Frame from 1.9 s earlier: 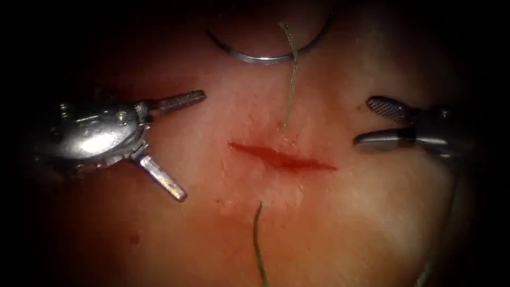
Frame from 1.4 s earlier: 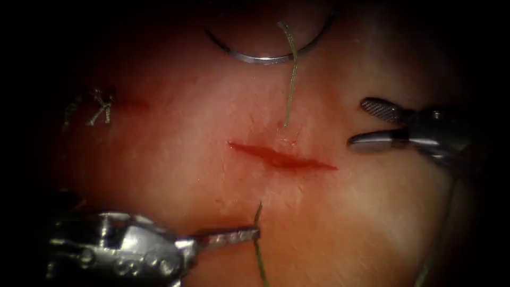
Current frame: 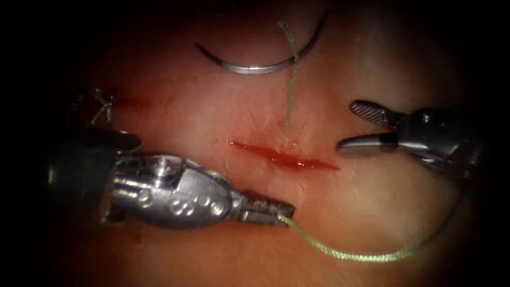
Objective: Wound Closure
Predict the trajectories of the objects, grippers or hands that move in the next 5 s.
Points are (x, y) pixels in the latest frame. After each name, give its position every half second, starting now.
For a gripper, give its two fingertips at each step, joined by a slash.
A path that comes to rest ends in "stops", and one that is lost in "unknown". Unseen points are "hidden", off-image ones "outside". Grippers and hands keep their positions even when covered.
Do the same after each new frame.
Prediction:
green suture thread: (339, 211) (327, 208) (321, 207) (319, 207) (319, 205) (309, 177) (294, 147) (290, 142) (292, 146) (294, 150) (298, 163)
left gripper: (293, 210)/(288, 220) (261, 202)/(256, 214) (250, 201)/(244, 214) (251, 203)/(245, 216) (250, 201)/(244, 215) (262, 208)/(243, 258) (298, 197)/(281, 275) (308, 182)/(300, 250) (296, 176)/(291, 220) (283, 170)/(281, 191) (230, 192)/(229, 204)
right gripper: (351, 106)/(336, 147) (287, 134)/(280, 185) (240, 150)/(241, 207) (211, 164)/(219, 196) (200, 172)/(209, 185) (215, 140)/(218, 151) (215, 107)/(215, 116) (210, 102)/(209, 111) (213, 105)/(211, 114) (216, 108)/(214, 117) (245, 114)/(244, 123)

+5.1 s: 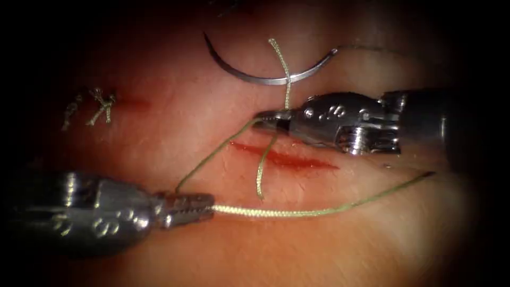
curved suture needle: (263, 73) (262, 85) (258, 97) (258, 101) (258, 104) (261, 103) (252, 95) (250, 94) (253, 100) stops
green suture thread: (299, 167) (304, 173) (308, 151) (314, 131) (321, 110) (316, 104) (302, 119) (308, 102) (308, 78) (314, 89) (312, 108)
left gripper: (214, 200)/(213, 213) (159, 177)/(158, 197) (214, 151)/(214, 169) (236, 102)/(235, 117) (259, 53)/(257, 65) (248, 69)/(247, 82) (227, 128)/(225, 145) (251, 97)/(247, 117) (275, 0)/(270, 6) (254, 37)/(252, 47) (222, 96)/(220, 107)
right gripper: (255, 116)/(254, 124) (261, 138)/(261, 148) (358, 65)/(347, 114) (349, 119)/(336, 177) (340, 174)/(326, 240) (309, 149)/(296, 206) (303, 78)/(299, 97) (242, 71)/(241, 81) (206, 109)/(205, 119) (204, 136)/(203, 145) (233, 118)/(232, 128)

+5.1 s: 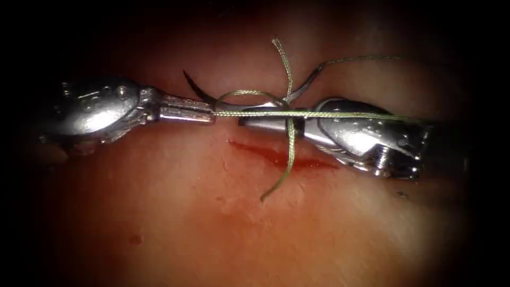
curved suture needle: (252, 101) (252, 101) (252, 100) (252, 101) (254, 106) (255, 113) (256, 114) (256, 115) (253, 116) stops
green suture thread: (311, 112) (307, 120) (306, 136) (310, 131) (312, 111) (307, 106) (307, 108) (307, 111) (312, 115) (325, 122) (331, 127)
left gripper: (215, 109)/(214, 120) (214, 135)/(213, 145) (240, 176)/(238, 187) (251, 159)/(250, 174) (263, 94)/(261, 110) (276, 70)/(275, 83) (276, 75)/(275, 86) (276, 80)/(274, 90) (253, 91)/(252, 100) (218, 114)/(218, 124) (210, 134)/(210, 144)
right gripper: (240, 112)/(239, 122) (226, 100)/(224, 109) (214, 79)/(199, 114) (204, 88)/(188, 133) (199, 111)/(187, 158) (200, 124)/(191, 170) (190, 136)/(183, 175) (181, 147)/(176, 179) (189, 142)/(184, 171) (213, 126)/(207, 153) (223, 120)/(217, 147)

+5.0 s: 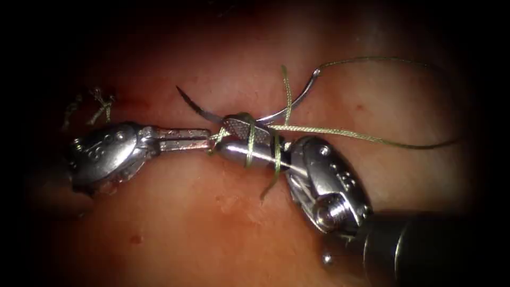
curved suture needle: (250, 116) (245, 115) (242, 116) (233, 115) (196, 110) (154, 127) (155, 147) (158, 151) (159, 151) (154, 155) (138, 158)
green suture thread: (331, 127) (323, 118) (313, 102) (292, 86) (226, 88) (162, 171) (158, 201) (161, 203) (162, 203) (167, 208) (186, 217)
left gripper: (210, 134)/(210, 144) (199, 108)/(200, 119) (186, 71)/(187, 80) (175, 31)/(178, 40) outside outside outside (88, 86)/(82, 135) (195, 103)/(195, 169) (241, 180)/(228, 224) (269, 238)/(261, 249)
right gripper: (223, 120)/(217, 147) (234, 134)/(228, 165) (244, 143)/(238, 178) (244, 153)/(241, 190) (240, 159)/(237, 198) (237, 158)/(233, 204) (241, 160)/(237, 213) (272, 160)/(269, 212) (301, 152)/(297, 205) stops

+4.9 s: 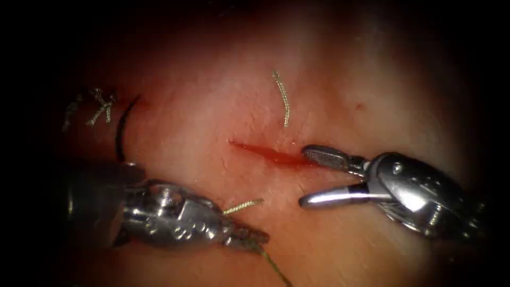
curved suture needle: (135, 171) (146, 105) (157, 39) hidden hidden (170, 21) (170, 21) (163, 20) (134, 15) stops
green suture thread: (187, 225) (182, 185) (177, 146) (170, 116) (176, 125) (180, 132) (181, 133) (182, 133) (174, 117) (167, 126) (165, 133)
left gripper: (269, 238)/(261, 249) outside outside outside outside (142, 117)/(118, 154) (259, 177)/(234, 254) (267, 122)/(260, 161) (226, 83)/(221, 103) (205, 110)/(199, 132) (196, 124)/(189, 147)
right gripper: (303, 151)/(299, 202) (302, 150)/(298, 201) (301, 150)/(298, 200) (301, 150)/(298, 201) (298, 152)/(295, 203) (297, 154)/(293, 205) (298, 153)/(294, 205) (299, 152)/(296, 203) (302, 140)/(296, 190) (310, 92)/(296, 128) (299, 85)/(290, 108)

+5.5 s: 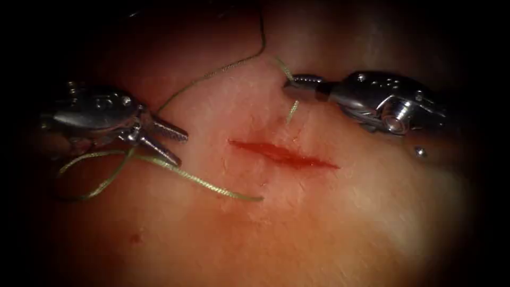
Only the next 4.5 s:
green suture thread: (163, 140) (164, 144) (164, 144) (165, 146) (166, 147) (166, 147) (175, 131) (192, 106) (195, 97) (191, 100)
left gripper: (187, 138)/(179, 163) (206, 113)/(196, 148) (212, 153)/(202, 194) (166, 152)/(151, 214) (73, 148)/(64, 198) (82, 177)/(75, 216) (111, 184)/(106, 200) (144, 139)/(138, 152) (154, 99)/(149, 114) (148, 95)/(144, 111)
right gripper: (288, 79)/(284, 89) (292, 60)/(269, 94) (316, 65)/(293, 99) (306, 83)/(283, 121) (301, 95)/(277, 132) (299, 100)/(276, 138) (294, 105)/(270, 144) (259, 119)/(236, 169) (243, 126)/(220, 184) (199, 96)/(175, 153)

